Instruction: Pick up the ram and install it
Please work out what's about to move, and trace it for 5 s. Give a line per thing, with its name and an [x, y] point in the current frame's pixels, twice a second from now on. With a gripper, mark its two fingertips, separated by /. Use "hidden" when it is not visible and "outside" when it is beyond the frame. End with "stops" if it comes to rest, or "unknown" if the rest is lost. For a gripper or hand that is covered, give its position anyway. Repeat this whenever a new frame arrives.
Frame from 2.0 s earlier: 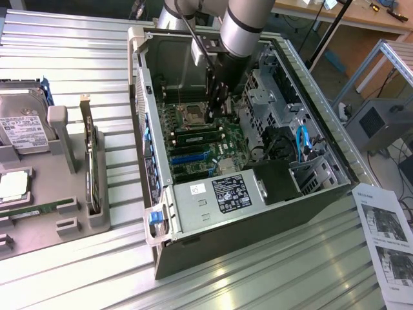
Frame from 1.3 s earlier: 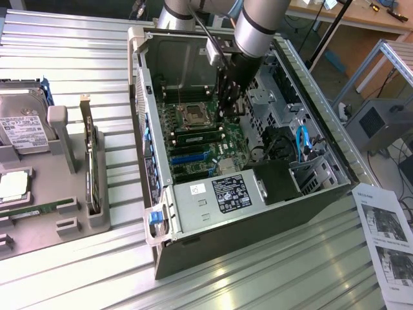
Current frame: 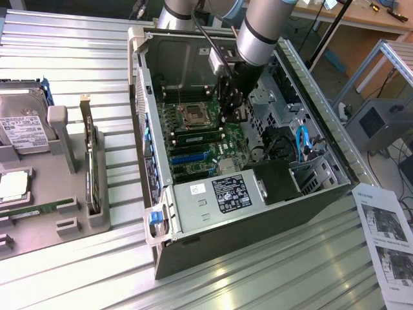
black robot gripper: [220, 126]/[221, 123] [221, 128]/[222, 126] [221, 130]/[222, 128] [221, 131]/[221, 129] [220, 133]/[221, 130] [221, 132]/[221, 129] [222, 129]/[222, 127] [215, 129]/[216, 126] [207, 130]/[208, 127] [199, 132]/[199, 129] [196, 134]/[197, 131]

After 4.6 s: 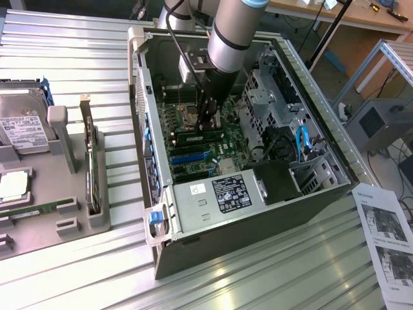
black robot gripper: [197, 132]/[197, 130] [196, 134]/[197, 131] [196, 135]/[196, 132] [196, 134]/[197, 131] [197, 131]/[197, 129] [200, 123]/[201, 120] [202, 117]/[203, 115] stops

